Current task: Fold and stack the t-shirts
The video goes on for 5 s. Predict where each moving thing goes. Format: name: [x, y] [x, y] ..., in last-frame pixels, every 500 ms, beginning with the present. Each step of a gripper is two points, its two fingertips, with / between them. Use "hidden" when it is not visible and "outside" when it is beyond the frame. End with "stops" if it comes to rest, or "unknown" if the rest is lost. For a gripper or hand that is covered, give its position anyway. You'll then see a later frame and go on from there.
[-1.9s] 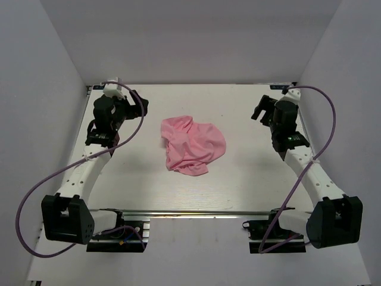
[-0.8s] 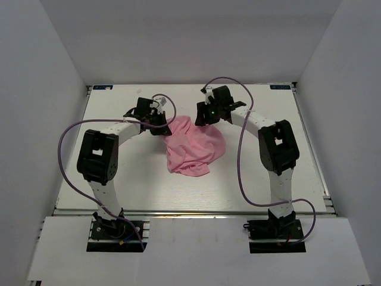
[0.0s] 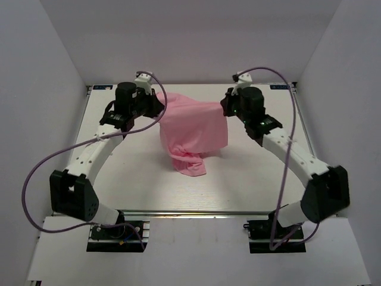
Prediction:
pink t-shirt: [192, 129] [196, 108] [202, 118] [201, 125] [197, 138] [195, 143] stops
robot's left gripper: [162, 106]/[162, 106] [153, 76]/[153, 76] [131, 68]/[131, 68] [150, 43]/[150, 43] [158, 101]/[174, 101] [155, 89]/[171, 90] [154, 127]/[171, 126] [135, 158]/[153, 155] [138, 161]/[149, 159] [142, 163]/[142, 163] [138, 153]/[138, 153]
robot's right gripper: [222, 102]/[222, 102] [244, 77]/[244, 77] [279, 77]/[279, 77] [259, 54]/[259, 54] [211, 99]/[227, 95] [214, 91]/[231, 89] [222, 112]/[240, 112] [234, 133]/[252, 134] [235, 134]/[253, 137] [236, 135]/[254, 138] [239, 139]/[256, 142]

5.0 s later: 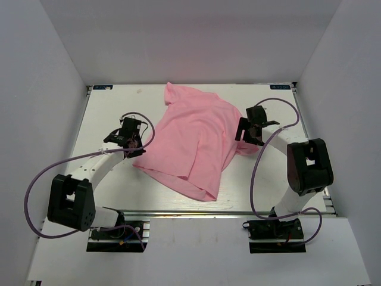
pink t-shirt: [195, 143] [195, 143] [195, 143] [195, 143] [195, 143] [192, 141] [193, 135] [198, 130] [201, 127] stops
robot's left gripper: [137, 153]/[138, 153] [133, 161]/[151, 158] [137, 163]/[148, 161] [142, 164]/[142, 164] [141, 153]/[141, 153] [128, 142]/[128, 142] [123, 124]/[123, 124] [129, 106]/[129, 106] [126, 101]/[141, 98] [168, 143]/[184, 146] [180, 169]/[196, 175]
robot's right gripper: [239, 139]/[256, 143] [239, 140]/[255, 144] [239, 141]/[256, 145] [239, 141]/[256, 145] [241, 142]/[257, 147] [253, 144]/[254, 144] [260, 146]/[260, 146] [269, 149]/[269, 149] [267, 150]/[267, 150] [264, 146]/[264, 146] [262, 148]/[262, 148]

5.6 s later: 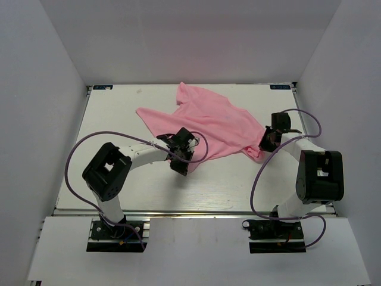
pink t-shirt: [201, 127] [204, 125] [204, 124] [205, 123] [205, 123] [205, 123] [205, 123] [205, 123] [205, 123] [204, 116] [214, 111]
robot's left gripper: [185, 174]/[186, 174] [181, 142]/[181, 142] [173, 129]/[173, 129] [172, 117]/[181, 119] [172, 122]/[186, 125] [175, 119]/[188, 124] [178, 121]/[188, 126] [177, 122]/[185, 126] [180, 126]/[180, 126] [179, 112]/[179, 112] [158, 95]/[158, 95]
robot's right gripper: [261, 148]/[261, 148] [263, 149]/[263, 149] [264, 150]/[264, 150] [263, 148]/[263, 148] [263, 148]/[263, 148] [263, 148]/[263, 148] [263, 148]/[263, 148] [263, 148]/[263, 148] [264, 148]/[264, 148] [273, 124]/[273, 124] [294, 95]/[294, 95]

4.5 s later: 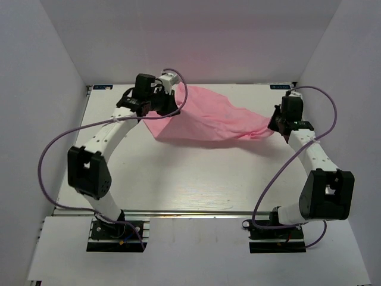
pink t-shirt: [204, 117] [213, 111] [229, 93] [240, 107] [229, 150] [217, 172] [210, 161] [206, 146] [206, 140] stops
robot's left gripper: [179, 112]/[179, 112] [158, 95]/[158, 95] [133, 56]/[133, 56] [87, 55]/[87, 55] [95, 70]/[95, 70] [146, 107]/[146, 107] [150, 111]/[150, 111] [155, 94]/[155, 94] [158, 95]/[158, 95] stops
robot's right gripper: [273, 124]/[273, 124] [294, 95]/[294, 95] [338, 50]/[338, 50] outside outside [277, 105]/[277, 105] [257, 107]/[257, 107] [252, 92]/[252, 92] [246, 90]/[261, 91] [243, 90]/[256, 94] [243, 90]/[252, 94]

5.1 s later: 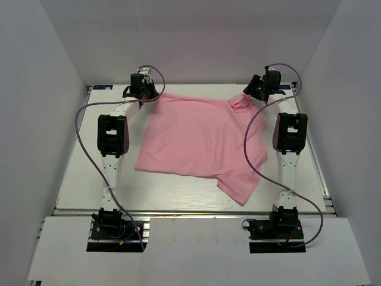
pink t-shirt: [206, 140] [206, 140] [206, 140] [205, 143] [204, 147] [203, 149] [202, 151] [202, 151] [202, 151] [204, 151] [209, 144]
robot's left gripper: [159, 95]/[159, 95] [159, 94]/[159, 94] [159, 103]/[159, 103] [153, 102]/[153, 102] [147, 110]/[147, 110] [146, 119]/[146, 119] [143, 123]/[148, 122] [133, 111]/[150, 107] [156, 117]/[169, 114] [155, 118]/[169, 115] [156, 115]/[170, 111]
robot's right gripper: [244, 90]/[251, 93] [247, 91]/[248, 91] [250, 94]/[250, 94] [259, 100]/[259, 100] [261, 119]/[261, 119] [258, 139]/[258, 139] [255, 148]/[259, 151] [245, 119]/[259, 127] [228, 120]/[241, 126] [239, 124]/[250, 132] [240, 114]/[251, 120]

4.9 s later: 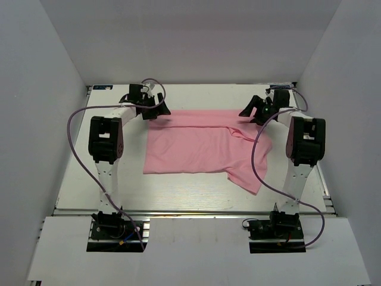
pink t-shirt: [209, 144] [207, 140] [207, 139] [207, 139] [207, 139] [207, 139] [208, 139] [208, 135] [208, 130] [208, 127] [207, 125]
robot's left gripper: [156, 117]/[169, 113] [153, 107]/[168, 104] [129, 134]/[147, 127] [130, 169]/[148, 161] [139, 164]/[146, 161] [147, 161]/[147, 161] [149, 163]/[149, 163] [156, 145]/[156, 145] [152, 134]/[152, 134] [150, 120]/[150, 120] [152, 120]/[152, 120]
robot's right gripper: [240, 115]/[251, 121] [246, 111]/[259, 115] [237, 128]/[255, 130] [235, 174]/[254, 173] [236, 185]/[254, 185] [238, 184]/[249, 185] [244, 183]/[244, 183] [238, 160]/[238, 160] [247, 144]/[247, 144] [248, 128]/[248, 128] [245, 117]/[245, 117]

